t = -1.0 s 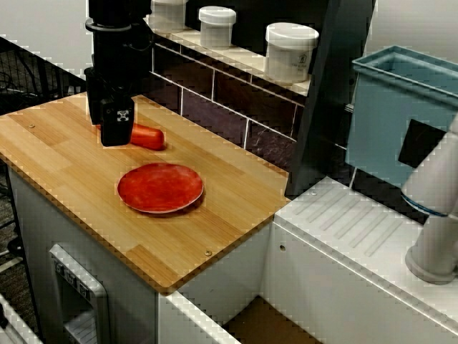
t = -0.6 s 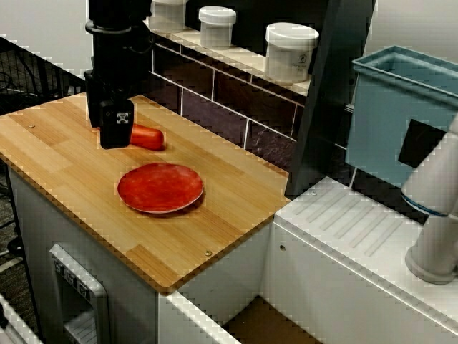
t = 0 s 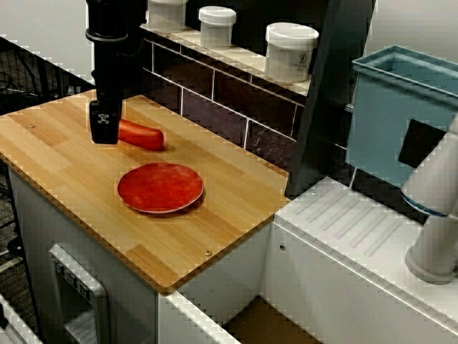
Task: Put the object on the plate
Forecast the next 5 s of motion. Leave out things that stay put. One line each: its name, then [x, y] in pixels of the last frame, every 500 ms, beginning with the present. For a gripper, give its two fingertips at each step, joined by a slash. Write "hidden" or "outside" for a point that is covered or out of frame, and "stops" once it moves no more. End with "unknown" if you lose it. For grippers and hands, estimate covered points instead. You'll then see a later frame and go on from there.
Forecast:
red sausage: [128, 131] [128, 131] [128, 131] [128, 131] [128, 131] [128, 131] [127, 127] [123, 117] [119, 106] [140, 138] [153, 167]
black robot gripper: [104, 142]/[110, 120] [109, 116]/[126, 99] [113, 114]/[134, 99] [114, 126]/[133, 109] [117, 126]/[134, 107] [120, 125]/[136, 106] [120, 131]/[136, 113] [118, 126]/[134, 108] [116, 121]/[132, 104] [135, 156]/[153, 137] [147, 186]/[167, 165]

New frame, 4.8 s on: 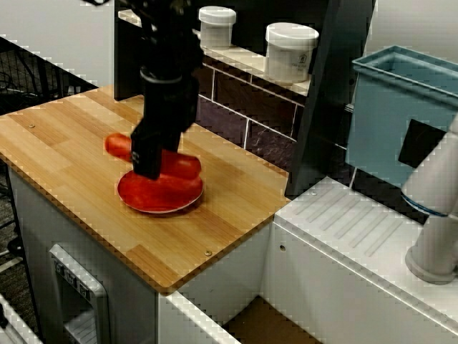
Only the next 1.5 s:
red sausage: [152, 157] [153, 178] [149, 180] [146, 182]
black robot gripper: [146, 176]/[166, 156] [148, 192]/[168, 171] [144, 177]/[165, 158] [141, 166]/[162, 148]

